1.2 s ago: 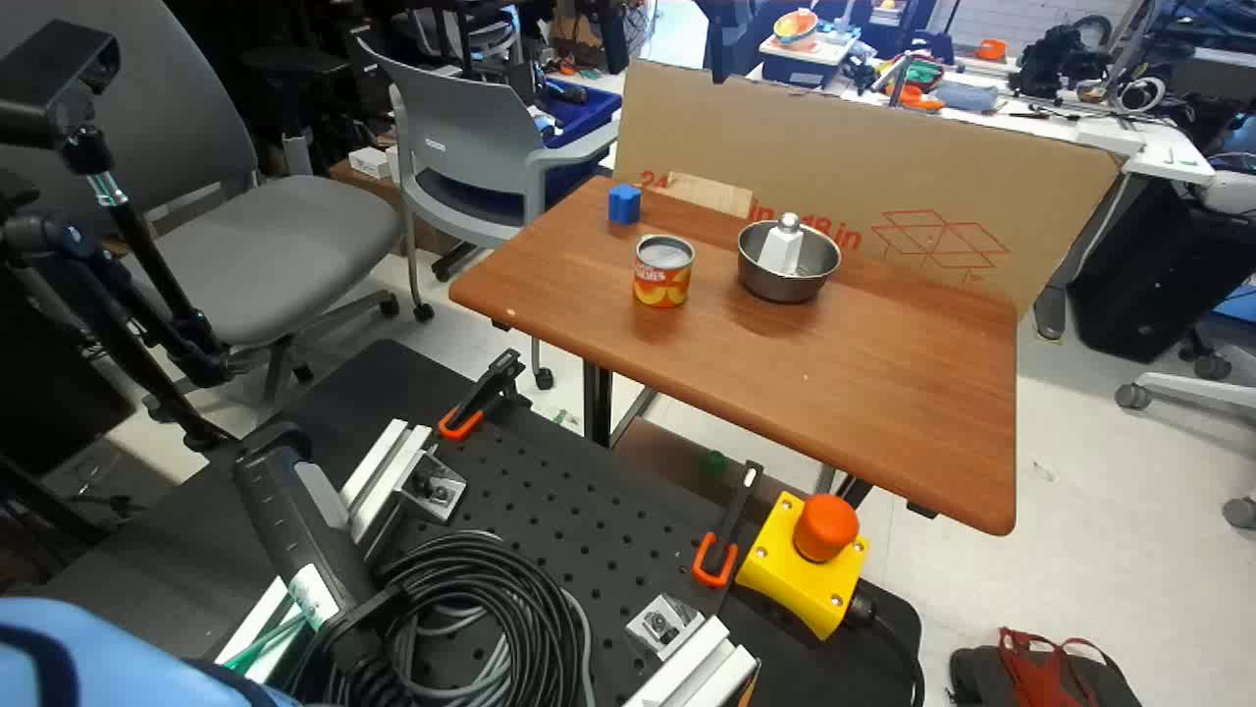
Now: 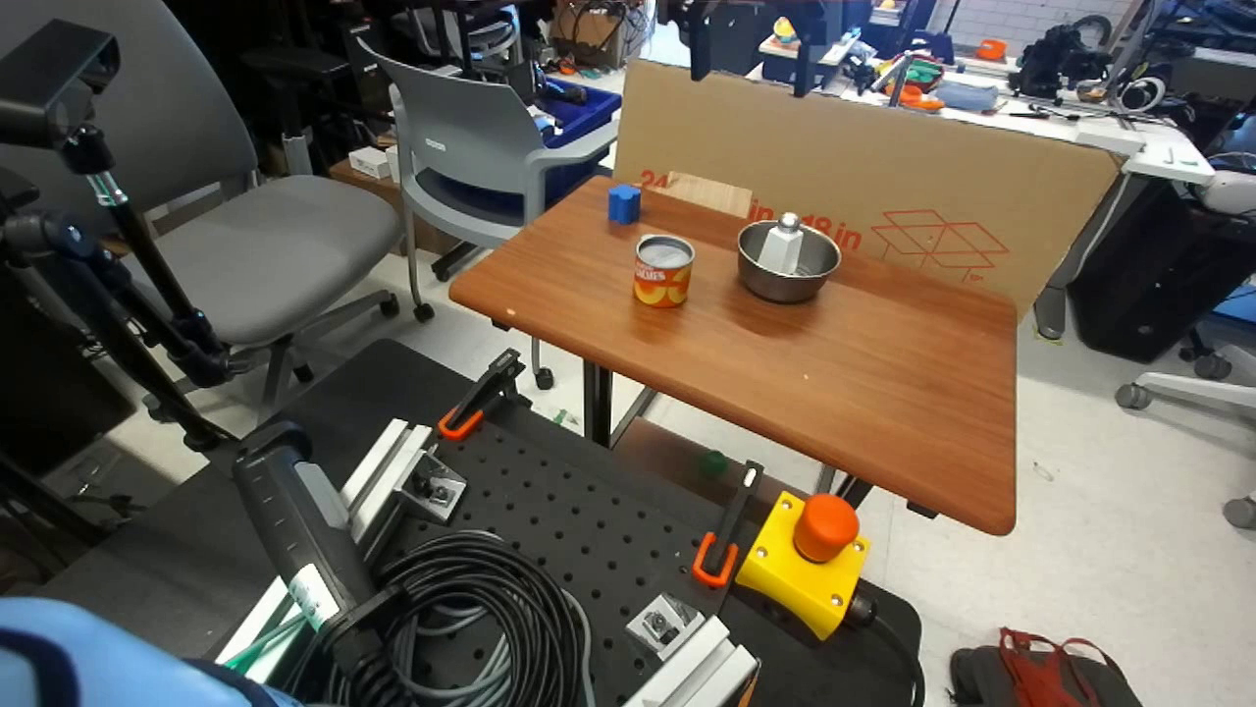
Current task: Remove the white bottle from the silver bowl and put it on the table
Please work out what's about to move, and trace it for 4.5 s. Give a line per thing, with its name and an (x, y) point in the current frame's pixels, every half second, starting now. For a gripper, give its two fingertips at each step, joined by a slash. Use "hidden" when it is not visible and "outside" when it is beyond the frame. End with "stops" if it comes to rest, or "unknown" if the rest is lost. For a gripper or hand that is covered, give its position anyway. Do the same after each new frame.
white bottle with silver cap: (781, 245) (781, 245) (781, 245) (781, 246) (788, 242) (802, 224) (854, 250) (905, 276) (951, 298) (961, 298)
gripper: (802, 93)/(708, 79) (836, 167)/(757, 142) (814, 219)/(746, 191) (824, 240)/(765, 215) (804, 240)/(783, 231) (818, 205)/(796, 196) (901, 150)/(875, 141) (989, 223)/(960, 213) (973, 285)/(946, 276) (1011, 265)/(947, 250)

